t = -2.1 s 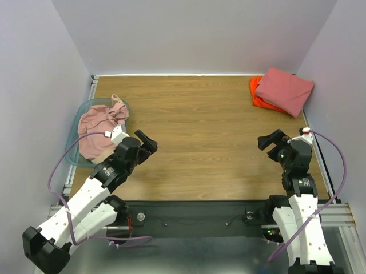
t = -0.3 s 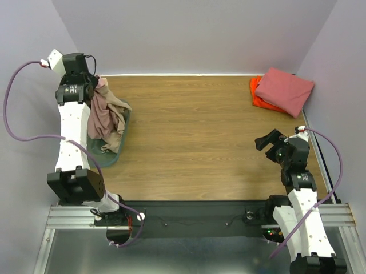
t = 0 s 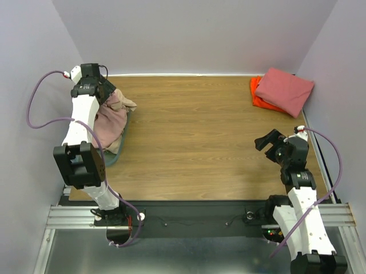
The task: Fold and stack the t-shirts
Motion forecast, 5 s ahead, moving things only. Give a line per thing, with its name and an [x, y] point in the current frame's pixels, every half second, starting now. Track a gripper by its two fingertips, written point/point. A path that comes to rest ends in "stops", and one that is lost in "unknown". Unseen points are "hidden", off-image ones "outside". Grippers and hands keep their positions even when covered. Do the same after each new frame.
tan t-shirt: [114, 120] [113, 117] [112, 115] [112, 114] [111, 114] [110, 113] [96, 97] [81, 75] [137, 83] [230, 105] [219, 146]
light pink t-shirt: [107, 122] [106, 126] [106, 131] [105, 131] [105, 131] [105, 131] [99, 132] [91, 133] [96, 132] [92, 129] [95, 128]
robot's left gripper: [97, 106]/[110, 91] [92, 114]/[105, 98] [91, 129]/[102, 111] [90, 128]/[101, 111] [94, 105]/[105, 90] [101, 98]/[106, 92] [94, 82]/[94, 82] [52, 19]/[52, 18] [148, 38]/[149, 38] [196, 56]/[197, 56] [155, 123]/[169, 116]
robot's right gripper: [255, 139]/[269, 149] [254, 140]/[269, 149] [254, 140]/[268, 149] [254, 140]/[268, 149] [255, 140]/[270, 150] [256, 140]/[270, 151] [256, 140]/[270, 150] [256, 140]/[270, 150] [256, 140]/[270, 150] [267, 139]/[281, 152] [275, 138]/[288, 153]

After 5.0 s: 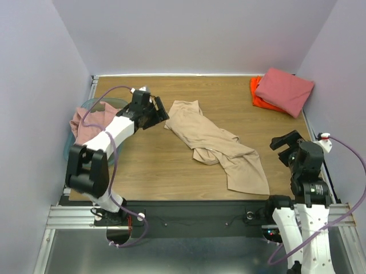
tan t-shirt: [219, 146] [219, 146] [219, 146] [219, 146] [217, 147] [216, 143] [212, 128] [203, 119] [206, 110] [198, 85] [199, 107]
robot's left gripper: [155, 123]/[169, 116] [159, 135]/[172, 128] [173, 126]/[177, 124] [171, 137]/[171, 137] [170, 138]/[170, 138] [170, 137]/[170, 137] [152, 92]/[152, 92] [118, 70]/[118, 70] [143, 36]/[143, 36] [144, 11]/[144, 11] [161, 135]/[161, 135]
robot's right gripper: [274, 138]/[288, 153] [250, 147]/[261, 160] [245, 141]/[255, 154] [240, 144]/[249, 155] [234, 145]/[242, 154] [240, 141]/[240, 141] [270, 95]/[270, 95] [292, 74]/[292, 74] [264, 45]/[264, 45] [270, 10]/[270, 10] [251, 117]/[252, 117]

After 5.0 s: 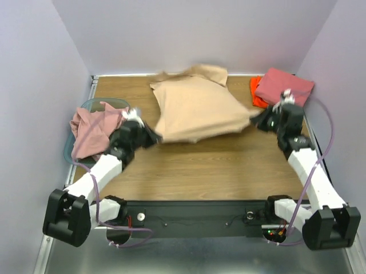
tan t-shirt: [199, 107] [201, 135] [199, 137] [200, 137] [196, 137] [194, 138] [194, 139] [193, 137] [192, 131] [196, 130] [196, 131]
robot's left gripper: [161, 136]/[161, 136] [156, 159]/[169, 152] [155, 145]/[170, 137] [170, 155]/[185, 149] [177, 128]/[191, 120] [177, 113]/[192, 108] [167, 137]/[183, 130] [166, 151]/[182, 143] [158, 116]/[172, 108] [157, 115]/[173, 108] [140, 147]/[155, 137]
robot's right gripper: [251, 117]/[252, 117] [247, 143]/[261, 154] [240, 147]/[254, 157] [235, 147]/[249, 157] [208, 164]/[222, 171] [170, 188]/[185, 186] [202, 129]/[218, 133] [212, 106]/[227, 109] [216, 133]/[231, 140] [227, 133]/[242, 142] [221, 147]/[236, 154]

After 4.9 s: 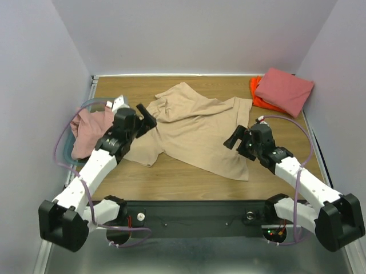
tan t-shirt: [196, 131] [197, 130] [201, 128] [202, 128] [202, 128] [202, 128] [202, 128] [202, 128] [202, 124] [204, 114] [206, 132]
robot's left gripper: [140, 129]/[156, 120] [139, 159]/[153, 148] [138, 168]/[152, 155] [135, 173]/[148, 160] [142, 166]/[142, 166] [144, 165]/[144, 165] [144, 164]/[144, 164] [143, 164]/[143, 164] [143, 162]/[143, 162] [129, 110]/[129, 110] [57, 83]/[57, 83]
robot's right gripper: [225, 143]/[240, 151] [223, 146]/[238, 155] [238, 134]/[252, 145] [239, 130]/[253, 141] [243, 125]/[258, 136] [263, 143]/[277, 158] [263, 162]/[276, 175] [262, 163]/[270, 170] [264, 158]/[264, 158] [296, 100]/[296, 100] outside

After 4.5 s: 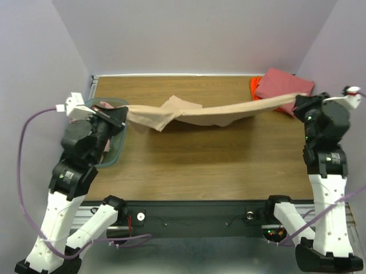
tan t-shirt: [204, 113] [207, 134] [209, 154] [203, 165] [200, 150] [200, 150] [200, 152] [200, 154] [200, 154] [200, 153] [199, 150]
robot's left gripper: [126, 107]/[126, 107] [49, 83]/[49, 83] [73, 70]/[73, 70] [145, 97]/[145, 97] [155, 86]/[155, 86] [149, 103]/[149, 103] [147, 118]/[147, 118] [148, 135]/[148, 135] [141, 145]/[150, 138] [151, 120]/[166, 112] [153, 119]/[167, 111]
robot's right gripper: [301, 95]/[301, 95] outside [362, 79]/[362, 79] [276, 117]/[276, 117] [269, 105]/[269, 105] [271, 109]/[271, 109] [274, 111]/[274, 111] [273, 113]/[273, 113] [267, 126]/[278, 133] [252, 111]/[268, 120] [245, 115]/[260, 121]

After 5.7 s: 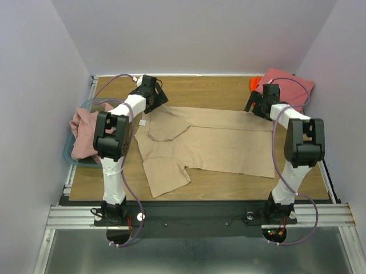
tan t-shirt: [201, 144] [201, 143] [201, 143] [201, 143] [201, 143] [201, 142] [201, 142] [201, 141] [202, 138] [203, 132] [204, 129]
robot's left gripper: [153, 109]/[166, 101] [155, 152]/[171, 144] [153, 195]/[170, 187] [160, 192]/[167, 189] [163, 190]/[164, 190] [164, 185]/[165, 185] [164, 184]/[165, 183] [162, 177]/[163, 176] [162, 158]/[163, 158] [159, 136]/[160, 135] [157, 123]/[157, 123]
robot's right gripper: [248, 110]/[264, 116] [255, 130]/[270, 140] [253, 136]/[268, 147] [254, 137]/[269, 148] [256, 146]/[269, 159] [261, 160]/[271, 176] [261, 163]/[268, 175] [263, 167]/[263, 167] [263, 159]/[263, 159] [268, 143]/[268, 143] [267, 135]/[267, 135]

